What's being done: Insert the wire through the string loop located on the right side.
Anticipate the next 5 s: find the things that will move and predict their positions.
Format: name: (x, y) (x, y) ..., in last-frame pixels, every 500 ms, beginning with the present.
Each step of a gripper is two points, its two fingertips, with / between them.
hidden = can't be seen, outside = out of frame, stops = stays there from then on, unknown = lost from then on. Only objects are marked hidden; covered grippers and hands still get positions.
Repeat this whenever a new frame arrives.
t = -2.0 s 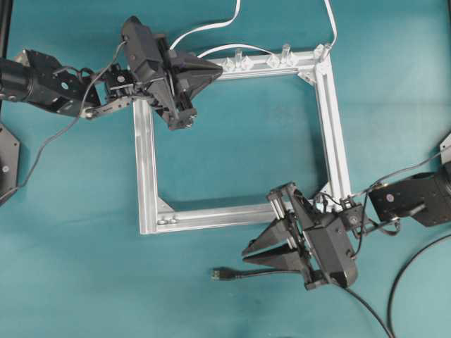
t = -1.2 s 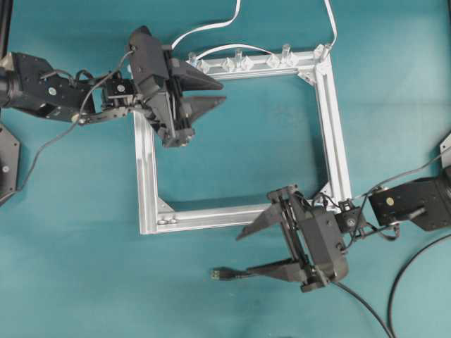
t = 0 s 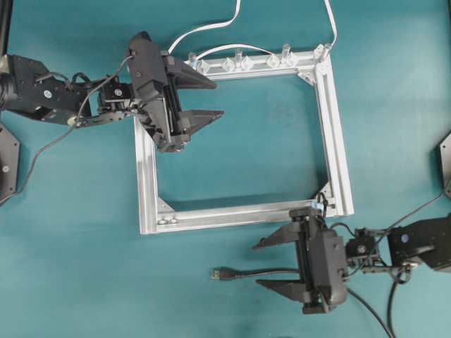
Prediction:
black USB cable: (347, 289) (347, 289) (347, 289) (346, 289) (345, 289) (348, 286) (353, 282) (366, 280) (383, 274) (393, 269) (403, 265)
robot's left gripper: (212, 80)/(223, 119) (213, 82)/(224, 121) (214, 88)/(224, 127) (215, 91)/(224, 130) stops
robot's right gripper: (257, 290)/(253, 248) (252, 300)/(248, 260) (253, 299)/(249, 260) (250, 280)/(249, 270) (251, 273)/(251, 270) (252, 271)/(252, 268) (257, 279)/(256, 276) (264, 280)/(263, 276) (305, 276)/(304, 272) (357, 254)/(356, 251) (375, 242)/(374, 239)

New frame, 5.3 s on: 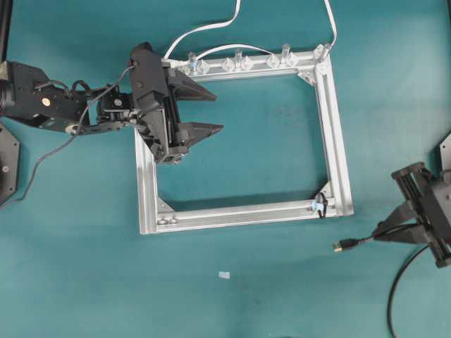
black USB cable: (409, 262) (412, 252) (416, 243) (416, 243) (416, 243) (416, 243) (416, 243) (412, 243) (408, 243) (402, 243) (402, 243)
robot's left gripper: (213, 93)/(222, 132) (212, 93)/(222, 132) (213, 93)/(222, 132) (212, 93)/(222, 132) (212, 92)/(221, 130) (212, 91)/(221, 130) (212, 91)/(221, 130) (212, 91)/(221, 130) (212, 91)/(221, 129) (212, 91)/(221, 130) (220, 122)/(225, 162)
robot's right gripper: (376, 240)/(375, 237) (373, 212)/(372, 209) (374, 201)/(374, 198) (374, 200)/(373, 197) (374, 200)/(373, 197) (374, 200)/(373, 197) (373, 200)/(373, 197) (360, 202)/(359, 199) (334, 205)/(333, 202) (324, 206)/(323, 203) (323, 206)/(323, 203)

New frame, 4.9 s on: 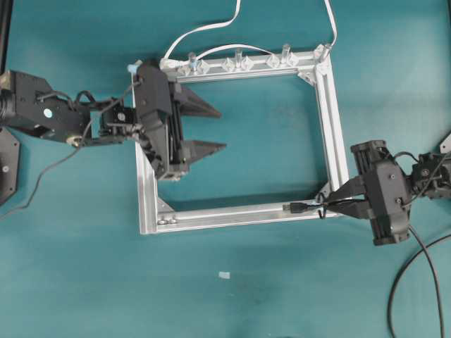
black USB cable: (402, 243) (402, 243) (401, 243) (400, 243) (400, 243) (400, 243) (400, 243) (400, 243) (399, 243) (391, 242) (376, 240)
robot's left gripper: (218, 110)/(225, 150) (223, 159)/(224, 201) (222, 177)/(223, 218) (255, 185)/(257, 225) (288, 188)/(291, 229) (297, 186)/(300, 225) (298, 199)/(299, 214) (298, 199)/(299, 213) (297, 199)/(298, 214) (297, 200)/(298, 214) (268, 193)/(269, 208)
robot's right gripper: (323, 206)/(323, 203) (323, 206)/(323, 203) (323, 206)/(323, 203) (322, 205)/(321, 202) (322, 205)/(321, 202) (322, 205)/(321, 202) (321, 203)/(321, 200) (322, 203)/(322, 200) (326, 216)/(321, 186) (334, 222)/(327, 177) (335, 222)/(327, 176)

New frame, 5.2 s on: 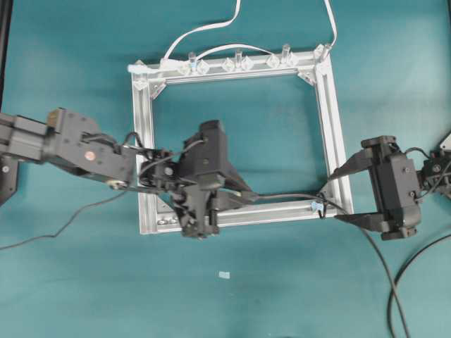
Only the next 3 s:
black USB cable: (370, 239) (353, 233) (335, 227) (327, 223) (325, 220) stops
robot's left gripper: (250, 191)/(251, 206) (207, 190)/(208, 205) (153, 200)/(155, 214) (125, 207)/(127, 221) (120, 202)/(123, 225) (120, 198)/(123, 228) (135, 177)/(136, 209)
robot's right gripper: (335, 222)/(327, 176) (335, 222)/(327, 176) (335, 222)/(327, 177) (333, 221)/(326, 175) (334, 221)/(327, 175) (333, 219)/(326, 174) (334, 198)/(331, 151)

